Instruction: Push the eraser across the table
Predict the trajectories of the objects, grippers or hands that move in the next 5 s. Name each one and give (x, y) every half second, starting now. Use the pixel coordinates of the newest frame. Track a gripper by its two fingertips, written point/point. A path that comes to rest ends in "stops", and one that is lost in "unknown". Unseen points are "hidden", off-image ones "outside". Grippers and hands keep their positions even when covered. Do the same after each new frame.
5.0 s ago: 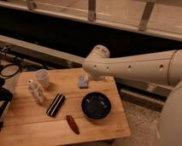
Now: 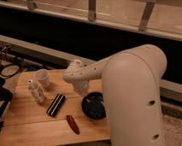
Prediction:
robot's right gripper: (84, 95)/(86, 94) (83, 98)/(84, 98) (80, 98)/(81, 98) (60, 94)/(61, 93) (51, 92)/(53, 91) (52, 100)/(54, 99) (54, 104)/(56, 104) (56, 107)/(57, 107) (57, 111)/(59, 110) (53, 106)/(67, 101) (55, 101)/(72, 97)

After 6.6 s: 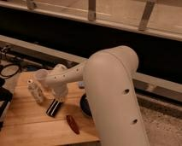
black eraser with white stripes: (56, 105) (55, 105) (55, 105) (54, 105) (54, 105) (53, 105) (52, 105) (51, 105) (50, 106) (48, 106) (46, 107)
robot's right gripper: (62, 101)/(63, 101) (65, 99)/(66, 99) (69, 100)/(70, 100) (69, 102)/(70, 101) (68, 103)/(69, 103) (67, 103)/(68, 103) (62, 100)/(63, 100) (61, 101)/(62, 101) (58, 103)/(59, 103) (58, 105)/(60, 105) (57, 107)/(58, 106)

